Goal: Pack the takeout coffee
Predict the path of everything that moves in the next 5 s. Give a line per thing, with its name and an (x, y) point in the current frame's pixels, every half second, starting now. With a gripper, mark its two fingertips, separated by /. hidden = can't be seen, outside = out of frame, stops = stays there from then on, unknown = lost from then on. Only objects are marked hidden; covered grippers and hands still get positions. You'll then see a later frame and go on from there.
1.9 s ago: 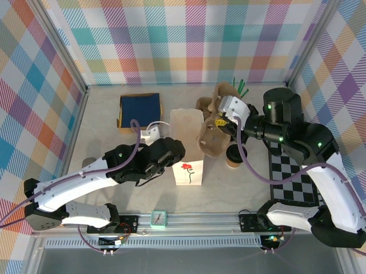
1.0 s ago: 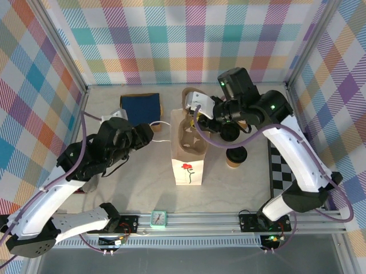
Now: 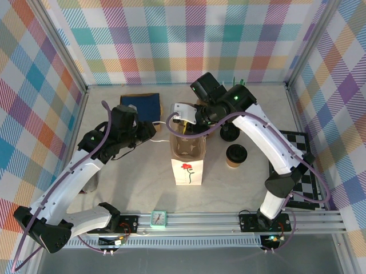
brown pulp cup carrier: (188, 132) (188, 136) (188, 135) (189, 134) (189, 134) (189, 135) (189, 136) (189, 137) (189, 142) (189, 146) (189, 149)
white paper bag with rose: (188, 147) (188, 147) (188, 147) (188, 146) (188, 146) (189, 147) (189, 149) (189, 151) (189, 154) (188, 156) (187, 157)
robot's right gripper: (185, 132)/(185, 128) (186, 140)/(186, 136) (184, 137)/(184, 133) (185, 134)/(185, 130) (184, 129)/(185, 125) (187, 134)/(187, 131) (187, 138)/(187, 135) (188, 140)/(188, 137) (189, 144)/(189, 141) (188, 147)/(188, 144) (187, 153)/(187, 149)

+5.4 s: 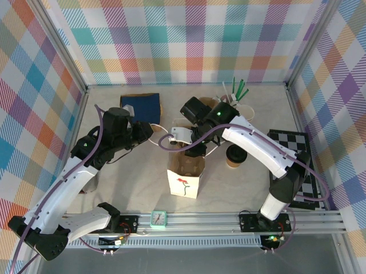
brown pulp cup carrier: (188, 152) (188, 154) (188, 156) (188, 158) (187, 160) (186, 161) (185, 162) stops
white paper bag with rose: (186, 158) (185, 157) (185, 156) (185, 157) (184, 157) (183, 157) stops
robot's left gripper: (147, 131)/(150, 129) (147, 131)/(150, 129) (147, 131)/(150, 129) (147, 129)/(148, 129) (148, 122)/(148, 122) (151, 122)/(151, 122) (151, 123)/(151, 123) (148, 124)/(152, 122) (140, 124)/(150, 119) (134, 119)/(148, 114) (148, 124)/(164, 122)
robot's right gripper: (187, 154)/(187, 151) (188, 155)/(188, 151) (187, 154)/(188, 150) (188, 156)/(188, 152) (190, 161)/(191, 157) (188, 160)/(189, 155) (185, 160)/(188, 147) (184, 156)/(186, 141) (180, 148)/(185, 132) (180, 131)/(193, 115) (199, 122)/(215, 117)

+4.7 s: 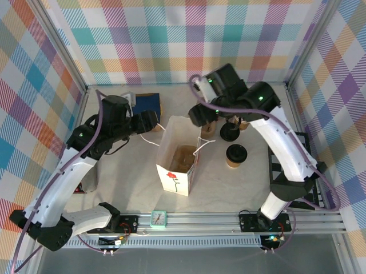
brown pulp cup carrier: (184, 163) (184, 163) (186, 162) (184, 157) (185, 154) (185, 153) (182, 150) (180, 148) stops
white paper bag with rose: (179, 155) (182, 155) (185, 154) (184, 152) (185, 158) (185, 157) (181, 151) (177, 146) (173, 142) stops
robot's left gripper: (139, 121)/(154, 117) (153, 126)/(168, 126) (159, 129)/(164, 129) (152, 131)/(154, 131) (153, 147)/(155, 147) (154, 146)/(156, 147) (153, 136)/(155, 137) (149, 128)/(160, 126) (144, 125)/(158, 123) (139, 132)/(155, 131) (145, 139)/(156, 138)
robot's right gripper: (193, 116)/(210, 106) (198, 130)/(210, 126) (204, 130)/(205, 129) (198, 122)/(198, 122) (194, 134)/(195, 133) (196, 130)/(196, 130) (188, 128)/(188, 128) (190, 121)/(199, 115) (189, 120)/(204, 111) (188, 122)/(204, 114) (187, 139)/(201, 132)

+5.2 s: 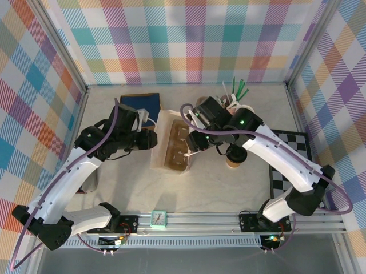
brown pulp cup carrier: (179, 146) (186, 149) (194, 159) (194, 165) (195, 171) stops
white paper bag with rose: (173, 142) (178, 142) (188, 152) (192, 157) (195, 162) stops
robot's left gripper: (150, 140)/(156, 140) (155, 139)/(157, 139) (158, 146)/(160, 145) (164, 149)/(166, 148) (160, 141)/(173, 139) (146, 133)/(163, 133) (142, 119)/(160, 118) (135, 131)/(151, 126) stops
robot's right gripper: (191, 143)/(199, 139) (196, 136)/(197, 136) (202, 144)/(203, 143) (207, 149)/(208, 149) (202, 143)/(217, 140) (209, 127)/(232, 121) (233, 135)/(257, 135) (228, 144)/(250, 147) (226, 150)/(247, 153) stops

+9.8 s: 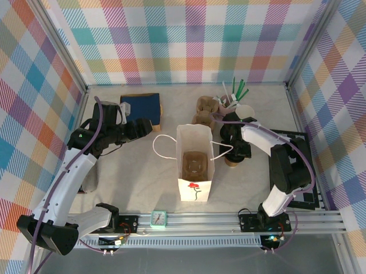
brown coffee cup with black lid: (234, 155) (234, 155) (236, 147) (229, 143) (222, 138) (216, 134) (207, 136) (203, 139) (200, 147) (201, 154) (205, 156)
robot's left gripper: (135, 133)/(149, 127) (134, 132)/(149, 126) (132, 127)/(147, 121) (133, 118)/(149, 114) (135, 116)/(151, 112) (138, 116)/(154, 113) (138, 119)/(154, 116) (137, 122)/(153, 119) (142, 122)/(157, 119) (170, 120)/(185, 124) (179, 128)/(190, 133)
robot's right gripper: (225, 156)/(242, 157) (225, 156)/(242, 157) (225, 147)/(243, 148) (228, 133)/(248, 134) (227, 124)/(246, 123) (198, 131)/(218, 127) (190, 135)/(211, 131) (188, 138)/(209, 133) (184, 145)/(205, 139) (188, 155)/(209, 149) (192, 156)/(212, 150)

